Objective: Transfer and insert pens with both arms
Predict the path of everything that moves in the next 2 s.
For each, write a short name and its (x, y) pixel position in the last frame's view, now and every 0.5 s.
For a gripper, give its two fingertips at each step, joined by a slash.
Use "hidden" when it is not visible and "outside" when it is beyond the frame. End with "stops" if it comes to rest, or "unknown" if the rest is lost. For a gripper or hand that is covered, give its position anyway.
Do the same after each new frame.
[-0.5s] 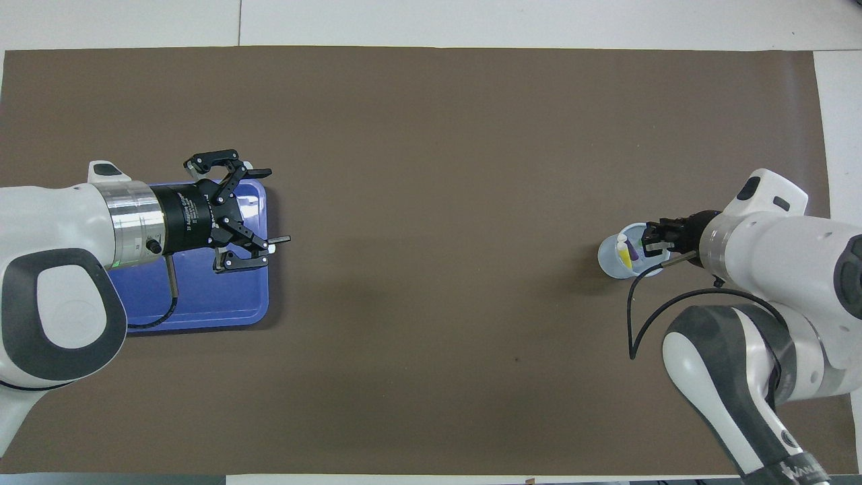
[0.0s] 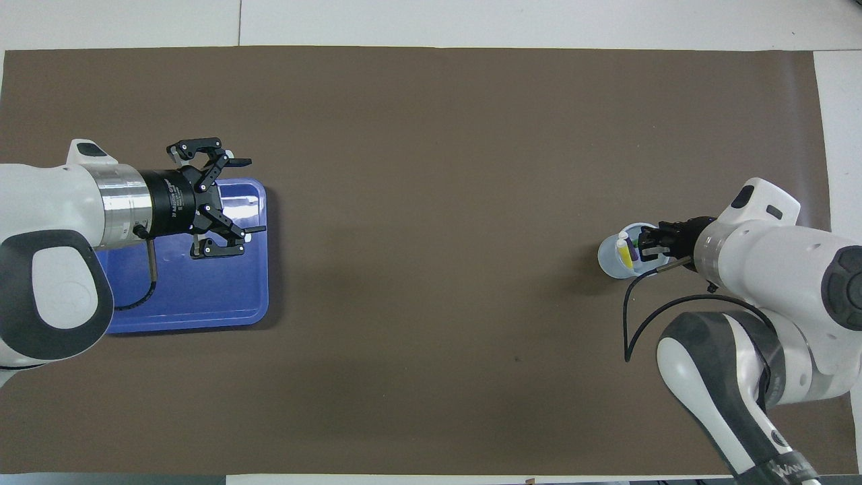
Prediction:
robot's left gripper: (248, 165)/(261, 226) (208, 180)/(195, 240) (180, 218)/(134, 262) (128, 254)/(59, 272) (106, 277)/(34, 276)
robot's right gripper: (659, 230)/(646, 234) (689, 216)/(637, 231) (733, 195)/(673, 203) (771, 204)/(703, 204) (795, 221)/(724, 219)

